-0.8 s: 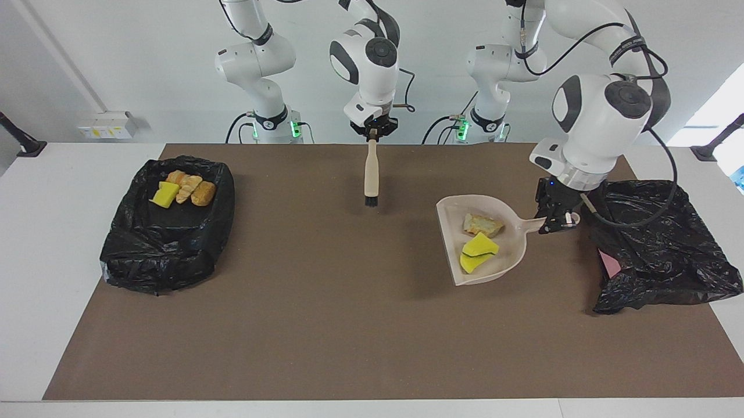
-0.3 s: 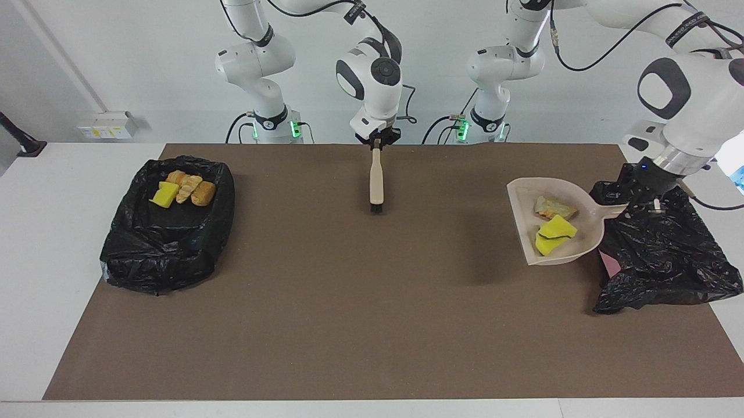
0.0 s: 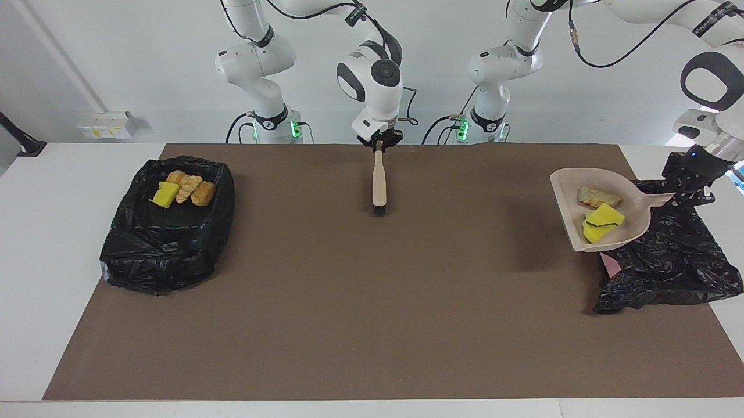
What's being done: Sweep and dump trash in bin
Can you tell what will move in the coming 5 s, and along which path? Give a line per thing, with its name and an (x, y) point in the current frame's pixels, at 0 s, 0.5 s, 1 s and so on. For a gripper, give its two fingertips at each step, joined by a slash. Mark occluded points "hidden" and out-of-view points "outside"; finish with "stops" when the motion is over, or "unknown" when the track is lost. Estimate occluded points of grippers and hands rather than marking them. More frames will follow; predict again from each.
beige dustpan: (601, 208) (647, 201) (685, 200) (702, 201) (724, 191) (732, 187) (713, 189) (683, 193) (609, 204) (535, 217) (470, 222)
piece of bread: (599, 196) (643, 189) (673, 190) (632, 215) (624, 219) stops
yellow sponge piece: (604, 215) (650, 209) (683, 210) (694, 216) (667, 229) (680, 236) stops
yellow sponge piece: (598, 231) (644, 225) (681, 224) (699, 229) (681, 230) (685, 244) stops
robot's left gripper: (662, 197)/(668, 207) (716, 179)/(723, 189) outside outside outside outside outside outside (665, 160)/(675, 169) (568, 175)/(578, 182) (490, 173)/(500, 178)
robot's right gripper: (375, 151)/(383, 151) (376, 154)/(384, 154) (349, 176)/(377, 176) (298, 197)/(333, 199) (211, 184)/(251, 190) (157, 142)/(198, 147) (148, 112)/(190, 116) (155, 117)/(195, 120) stops

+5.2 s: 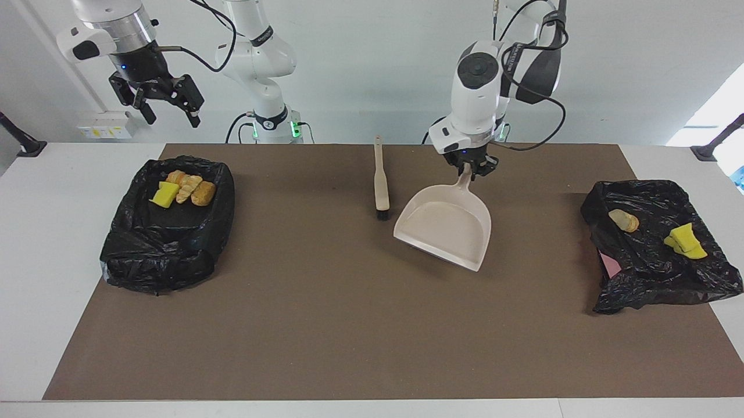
beige dustpan: (445, 223) (398, 249) (376, 266) stops
robot's left gripper: (462, 175)/(473, 179) (409, 201)/(419, 204) (380, 220)/(390, 221) (385, 228)/(414, 231) (453, 245)/(488, 246) (527, 245)/(565, 247) (565, 210)/(604, 211) (567, 178)/(606, 178) (567, 168)/(605, 167) (569, 163)/(607, 163) (573, 147)/(613, 147)

